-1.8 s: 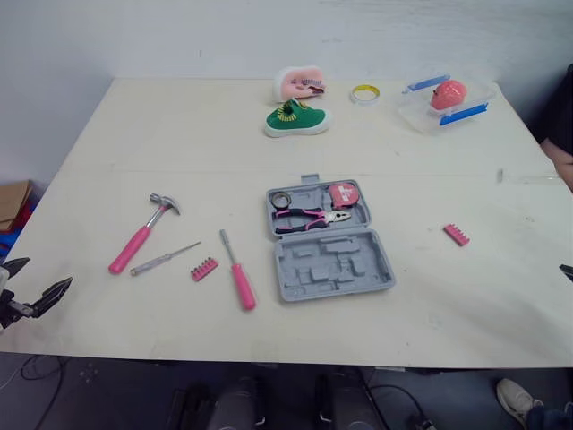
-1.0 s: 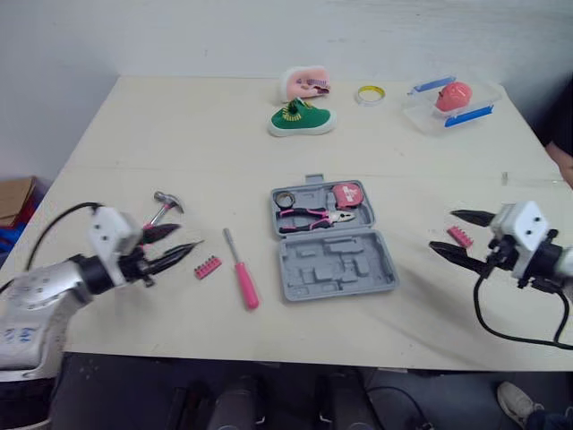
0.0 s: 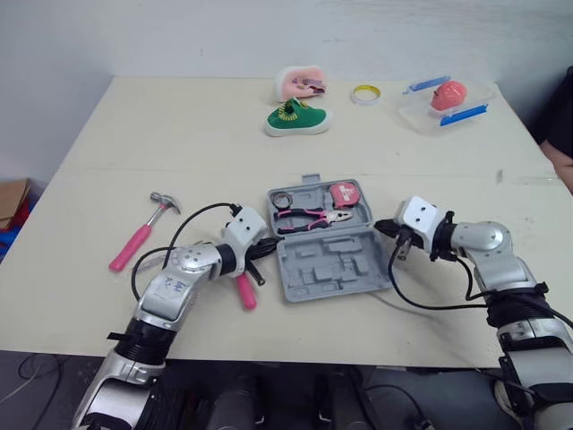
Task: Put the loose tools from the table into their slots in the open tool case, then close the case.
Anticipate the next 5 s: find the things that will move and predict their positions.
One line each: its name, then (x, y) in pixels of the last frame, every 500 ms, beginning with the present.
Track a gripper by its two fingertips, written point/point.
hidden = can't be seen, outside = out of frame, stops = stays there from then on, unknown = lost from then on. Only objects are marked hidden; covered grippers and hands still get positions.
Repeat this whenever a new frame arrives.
grey tool case: (329, 240) (332, 245) (342, 262) (345, 266) (345, 266) (345, 266) (343, 266) (342, 265) (342, 265) (346, 266) (350, 267)
clear tester screwdriver: (164, 258) (167, 256) (171, 255) hidden (169, 256) (169, 256) (168, 256) (167, 256) (167, 257) (240, 259) (307, 261)
pink-handled screwdriver: (241, 271) (244, 271) (237, 281) (235, 282) (235, 282) (235, 282) (234, 283) (233, 283) (234, 282) (238, 281) (240, 279)
left gripper: (280, 238)/(281, 241) (286, 236)/(286, 239) (293, 252)/(292, 255) (266, 243)/(269, 250) (125, 216)/(150, 237) (34, 246)/(72, 263) (89, 246)/(114, 272) (155, 242)/(165, 273) (166, 257)/(170, 269) (243, 256)/(246, 268) (313, 257)/(313, 268)
right gripper: (375, 223)/(374, 227) (374, 235)/(374, 237) (384, 253)/(384, 255) (444, 243)/(435, 254) (529, 247)/(500, 278) (562, 263)/(524, 296) (486, 248)/(457, 289) (412, 231)/(391, 282) (406, 234)/(389, 286) (421, 236)/(401, 287) (434, 242)/(411, 291)

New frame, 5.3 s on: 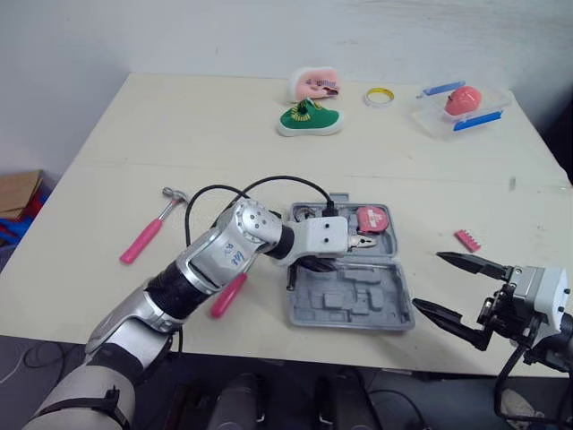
left gripper: (337, 263)/(337, 270) (327, 266)/(328, 273) (330, 265)/(330, 272) (335, 260)/(334, 267) (342, 252)/(341, 257) (349, 243)/(347, 248) (347, 249)/(345, 253) (342, 258)/(341, 262) (342, 258)/(341, 263) (322, 255)/(323, 263) (255, 232)/(264, 253)
right gripper: (436, 254)/(412, 301) (441, 262)/(415, 307) (443, 268)/(417, 313) (445, 273)/(419, 317) (445, 277)/(420, 322) (445, 282)/(420, 326) (443, 284)/(419, 328) (441, 285)/(417, 328) (441, 284)/(417, 327) (452, 280)/(426, 323) (490, 269)/(462, 313)

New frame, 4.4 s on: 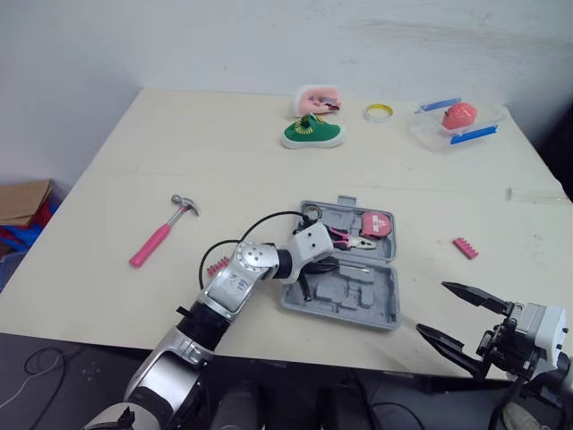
grey tool case: (343, 264) (342, 264) (341, 263) (334, 263) (329, 261) (327, 260) (329, 260) (335, 261) stops
clear tester screwdriver: (333, 265) (332, 264) (331, 264) (323, 263) (318, 262) (317, 261) (318, 261) (325, 262) stops
pink-handled hammer: (165, 230) (161, 229) (158, 228) (148, 234) (141, 237) (140, 237) (141, 236) (149, 231) (150, 229) (178, 216) (205, 204)
pink bit holder: (220, 267) (218, 267) (215, 268) (207, 271) (201, 273) (200, 273) (201, 272) (208, 269) stops
pink-handled screwdriver: hidden hidden (240, 284) (232, 287) (227, 288) (226, 288) (227, 287) (233, 284) stops
left gripper: (339, 262)/(338, 266) (273, 238)/(279, 255) (207, 214)/(220, 245) (47, 254)/(85, 276) (23, 256)/(65, 279) (87, 260)/(125, 286) (184, 275)/(216, 303) (98, 271)/(145, 274) (126, 232)/(163, 245) (157, 221)/(183, 234) (187, 209)/(203, 223)
right gripper: (441, 283)/(416, 326) (480, 272)/(453, 316) (519, 261)/(489, 306) outside (565, 269)/(528, 305) (519, 262)/(488, 305) (441, 250)/(422, 304) (427, 249)/(411, 305) (420, 246)/(404, 301) (418, 247)/(401, 301) (415, 248)/(398, 301)

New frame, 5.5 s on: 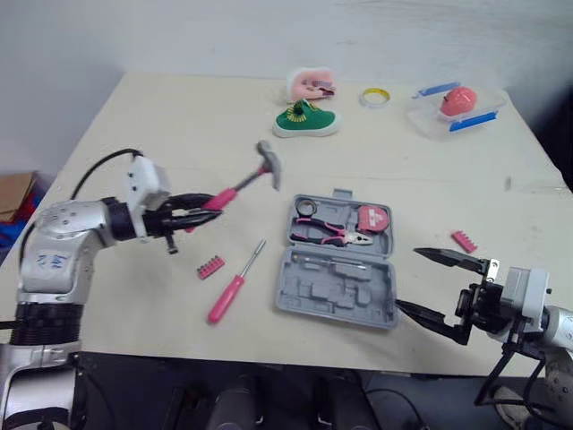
pink-handled hammer: (233, 191) (312, 250) (342, 273) (339, 275) stops
left gripper: (218, 198)/(223, 212) (291, 244)/(292, 260) (322, 262)/(322, 278) (322, 260)/(322, 280) (329, 256)/(330, 279) (345, 261)/(344, 273) (352, 266)/(351, 271) (349, 272)/(348, 277) (343, 261)/(342, 273) (326, 223)/(326, 256) (224, 216)/(235, 256)
right gripper: (413, 249)/(395, 301) (424, 262)/(403, 314) (428, 266)/(403, 316) (430, 267)/(404, 316) (434, 269)/(407, 318) (437, 270)/(410, 319) (439, 270)/(412, 318) (441, 273)/(413, 321) (455, 280)/(427, 327) (484, 279)/(455, 327) (541, 280)/(509, 324)

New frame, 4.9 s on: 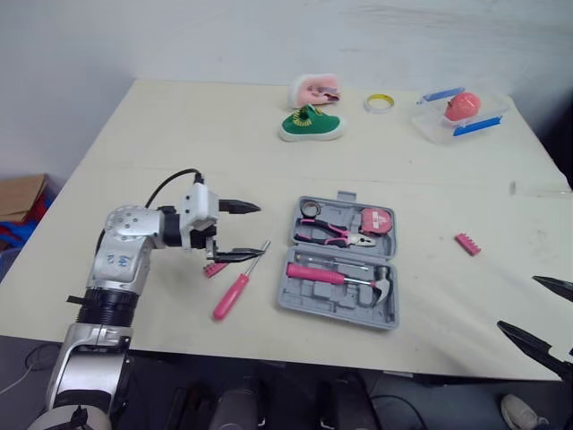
pink bit holder: (216, 266) (210, 269) (206, 271) (206, 271) (207, 270) (207, 270) (208, 266) (224, 255) (270, 274) (287, 283) (295, 283)
left gripper: (261, 209)/(266, 252) (77, 247)/(110, 274) (55, 245)/(95, 269) (160, 249)/(184, 280) (183, 258)/(205, 286) (195, 256)/(211, 278) (201, 262)/(210, 274) (220, 251)/(222, 265) (265, 266)/(264, 282) (281, 276)/(278, 290) (289, 277)/(287, 290)
right gripper: (533, 277)/(498, 322) (571, 291)/(552, 331) (560, 267)/(518, 302) (441, 252)/(418, 302) (427, 255)/(405, 306) (425, 260)/(404, 310) (427, 264)/(405, 312) (428, 268)/(407, 315) (431, 274)/(412, 323) (426, 277)/(408, 327) (424, 274)/(405, 324)

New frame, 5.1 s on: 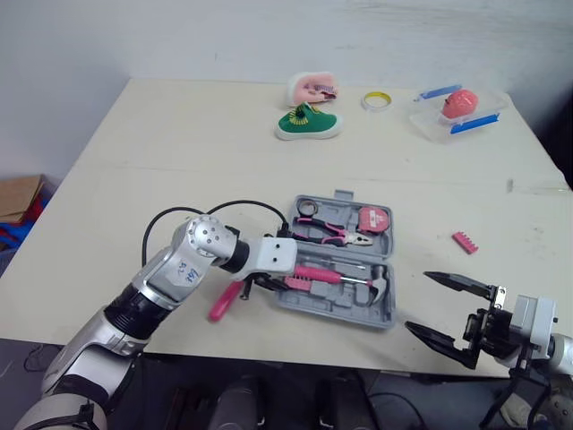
left gripper: (291, 277)/(289, 289) (293, 273)/(291, 284) (295, 268)/(293, 278) (295, 274)/(294, 279) (299, 274)/(297, 279) (258, 267)/(264, 276) (150, 251)/(175, 266) (118, 238)/(150, 263) (202, 232)/(221, 270) (285, 226)/(292, 276) (293, 236)/(299, 289)
right gripper: (424, 273)/(405, 323) (423, 276)/(405, 327) (423, 280)/(406, 330) (422, 278)/(404, 327) (426, 275)/(406, 324) (428, 274)/(407, 322) outside outside outside (471, 239)/(441, 255) (468, 234)/(439, 249)

